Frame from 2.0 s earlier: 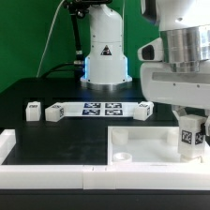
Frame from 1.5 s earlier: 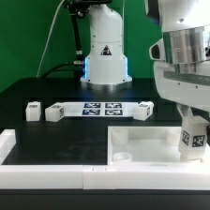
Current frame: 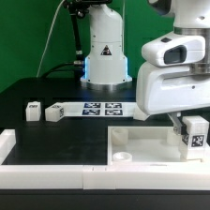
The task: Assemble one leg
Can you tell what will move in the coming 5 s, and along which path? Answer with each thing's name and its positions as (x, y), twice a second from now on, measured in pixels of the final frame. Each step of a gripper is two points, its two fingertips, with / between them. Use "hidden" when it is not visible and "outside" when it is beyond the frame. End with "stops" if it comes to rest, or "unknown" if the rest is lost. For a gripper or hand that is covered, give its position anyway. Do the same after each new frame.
gripper: (184, 133)/outside (186, 133)/(203, 130) (185, 132)/(203, 131) (186, 132)/(203, 135) (191, 131)/(204, 136) (178, 130)/outside (175, 135)/outside (183, 136)/(208, 130) (187, 134)/(203, 132) (184, 133)/(203, 134) (183, 132)/(199, 136)

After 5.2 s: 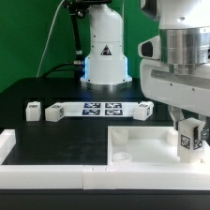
gripper: (184, 132)/(198, 137) (178, 129)/(208, 139) (176, 131)/outside (172, 136)/(208, 131) (177, 137)/(202, 131) (183, 135)/(198, 132) (180, 134)/(199, 135) (182, 132)/(197, 137) (178, 130)/(203, 139) (175, 130)/outside (171, 135)/outside

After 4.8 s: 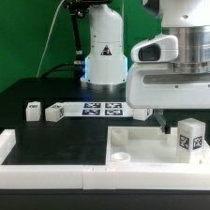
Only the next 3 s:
white table leg with tags: (191, 141) (191, 141) (188, 141) (187, 141) (183, 141) (178, 140) (180, 139)
white square tabletop: (159, 151) (159, 151) (158, 151) (157, 150) (152, 149) (147, 148) (149, 148)
gripper: (171, 133)/outside (172, 137)/(208, 131) (179, 136)/(200, 132) (180, 134)/(198, 133) (175, 133)/(193, 135) (165, 131)/(184, 137) (160, 129)/(193, 140)

